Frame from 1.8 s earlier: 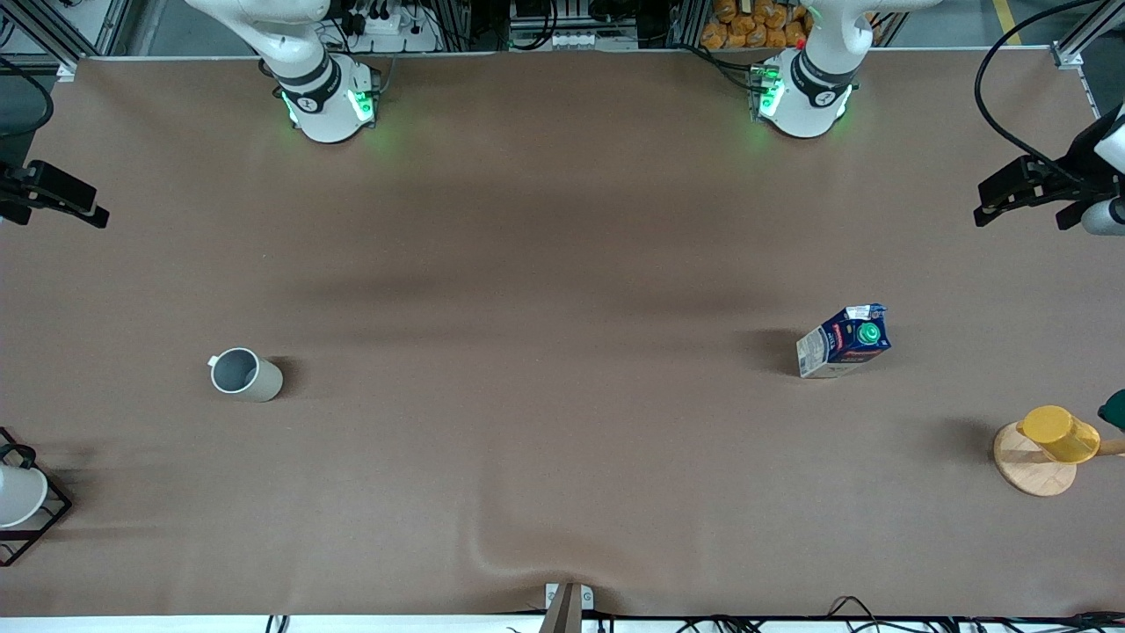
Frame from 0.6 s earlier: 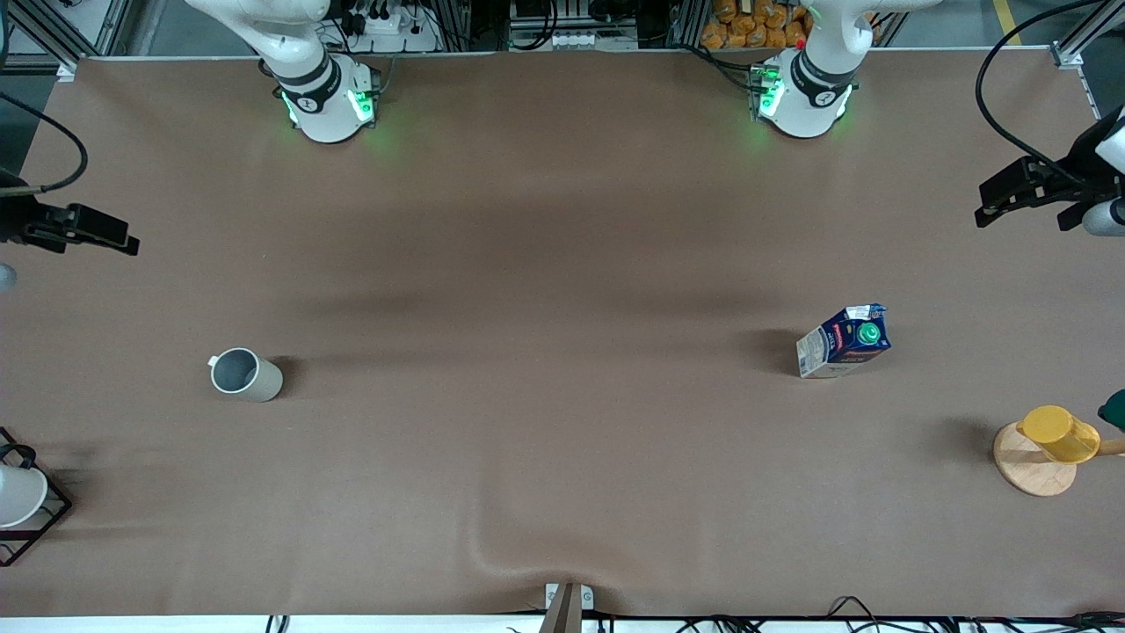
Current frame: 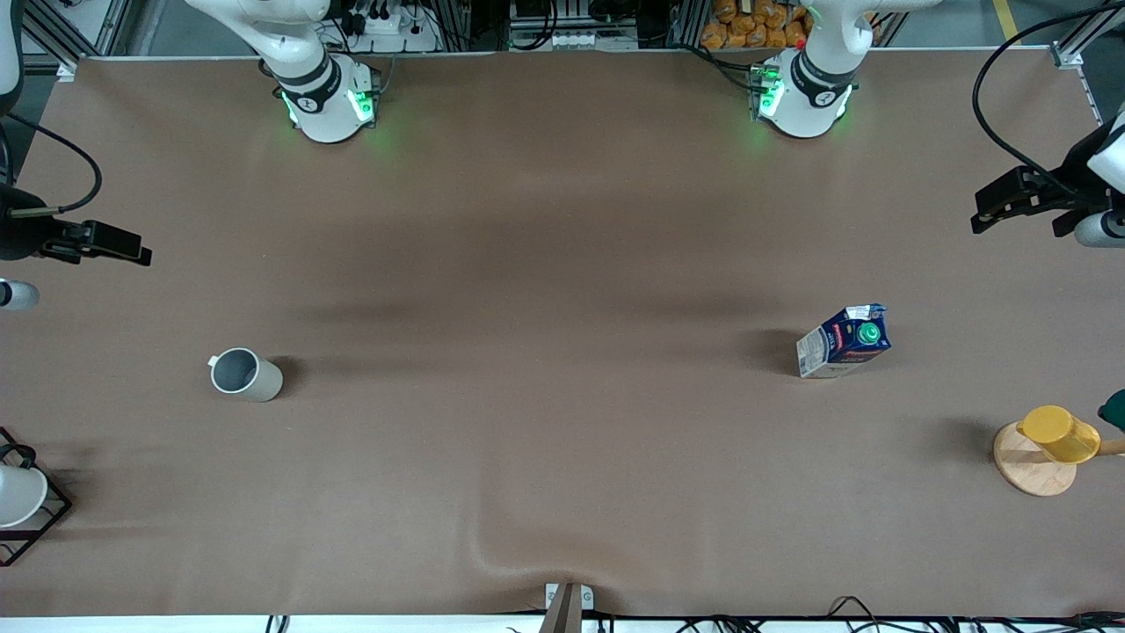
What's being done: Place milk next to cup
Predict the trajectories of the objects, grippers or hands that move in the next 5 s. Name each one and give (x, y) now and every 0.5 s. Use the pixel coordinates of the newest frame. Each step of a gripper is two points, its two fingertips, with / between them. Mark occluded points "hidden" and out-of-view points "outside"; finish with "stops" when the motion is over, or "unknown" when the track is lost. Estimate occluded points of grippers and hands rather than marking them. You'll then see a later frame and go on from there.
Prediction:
grey cup: (246, 375) (246, 375) (246, 375) (246, 375) (246, 375) (248, 374) (266, 376) (345, 375) (476, 357) (554, 336) (564, 328)
robot's left gripper: (976, 228)/(1051, 230) (975, 228)/(1051, 230) (960, 256)/(1032, 258) (918, 293)/(981, 293) (892, 314)/(951, 313) (881, 318)/(937, 316) (866, 325)/(919, 322) (853, 331)/(902, 326) (840, 333)/(889, 329) (833, 333)/(875, 331) (851, 342)/(879, 341)
robot's right gripper: (80, 254)/(145, 256) (109, 287)/(169, 285) (149, 366)/(199, 346) (172, 405)/(214, 370) (190, 406)/(229, 371) (214, 395)/(234, 377) (234, 383)/(236, 381) (314, 400)/(316, 398) (469, 370)/(470, 368) (537, 339)/(538, 337) (547, 330)/(547, 328)

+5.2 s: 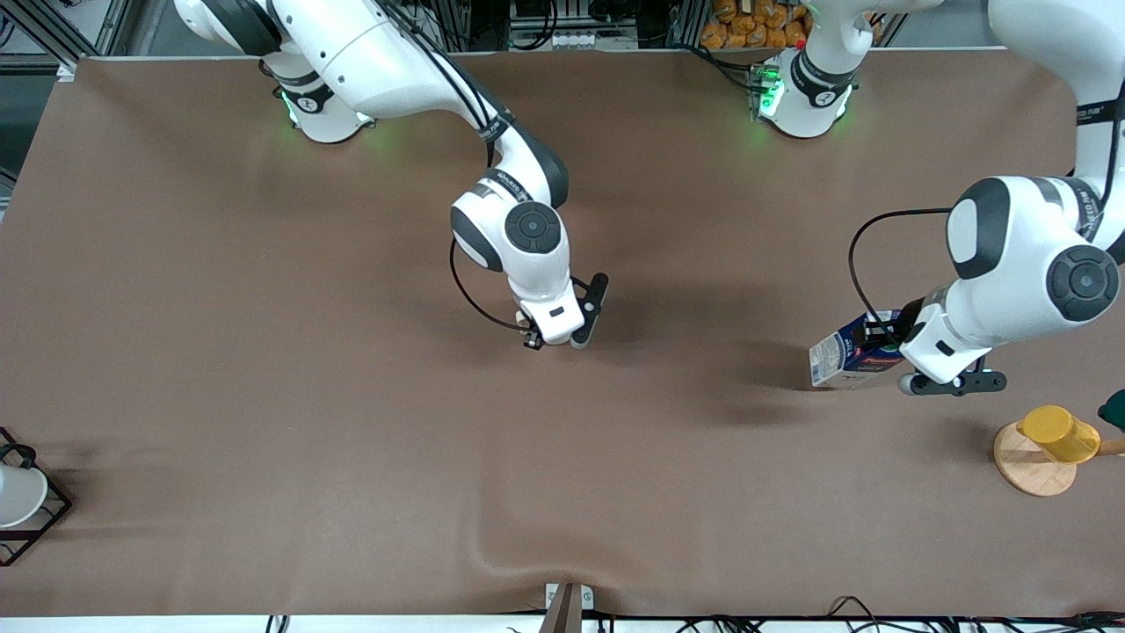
grey cup: (568, 325) hidden hidden (536, 332) stops
blue and white milk carton: (856, 348) (866, 343) (862, 341) (839, 335) (772, 318) (689, 294) (604, 269) (547, 253) (549, 257) stops
robot's left gripper: (859, 343)/(889, 341) (870, 337)/(901, 335) (867, 335)/(897, 332) (849, 333)/(879, 329) (782, 315)/(812, 311) (653, 260)/(683, 257) (552, 234)/(580, 231) (531, 237)/(558, 235) (533, 244)/(560, 242) stops
robot's right gripper: (545, 333)/(545, 331) (530, 352)/(532, 347) (514, 367)/(535, 333) (353, 382)/(403, 342) (160, 356)/(226, 334) (109, 237)/(178, 234) (90, 232)/(159, 235) (86, 238)/(155, 238) (78, 245)/(148, 245) (57, 243)/(129, 245) (53, 243)/(124, 245)

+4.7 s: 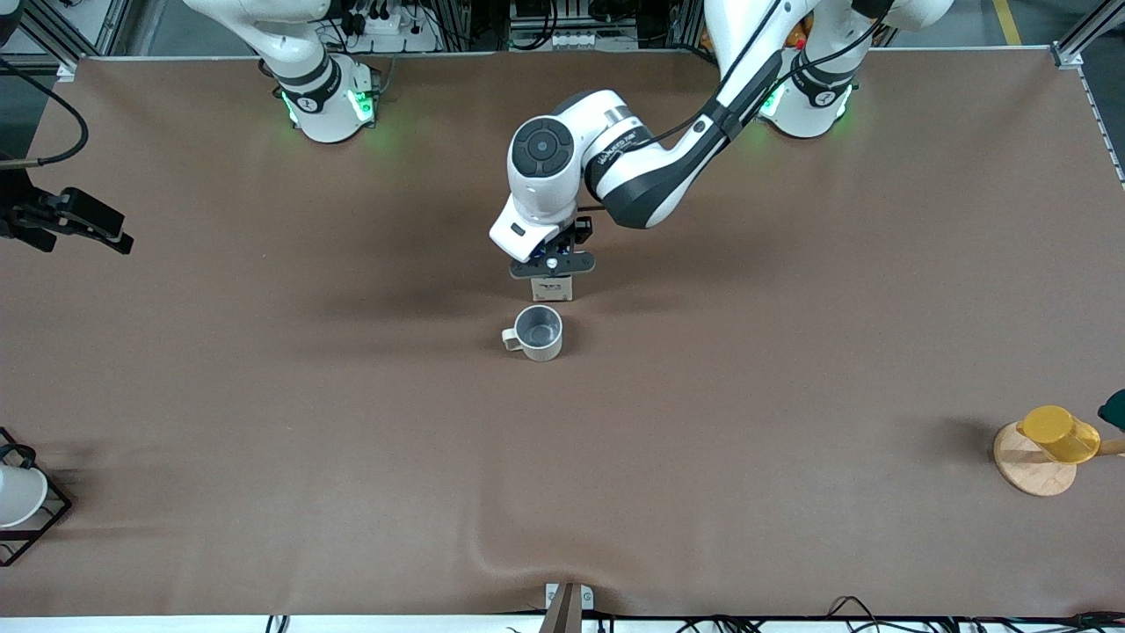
robot's left gripper: (535, 249)/(561, 246) (532, 252)/(559, 250) (523, 256)/(572, 252) (515, 256)/(568, 252) (628, 279)/(689, 263) (777, 308)/(841, 293) (851, 301)/(919, 287) (924, 297)/(995, 294) (987, 250)/(1061, 256) (981, 248)/(1055, 254) (967, 252)/(1039, 251)

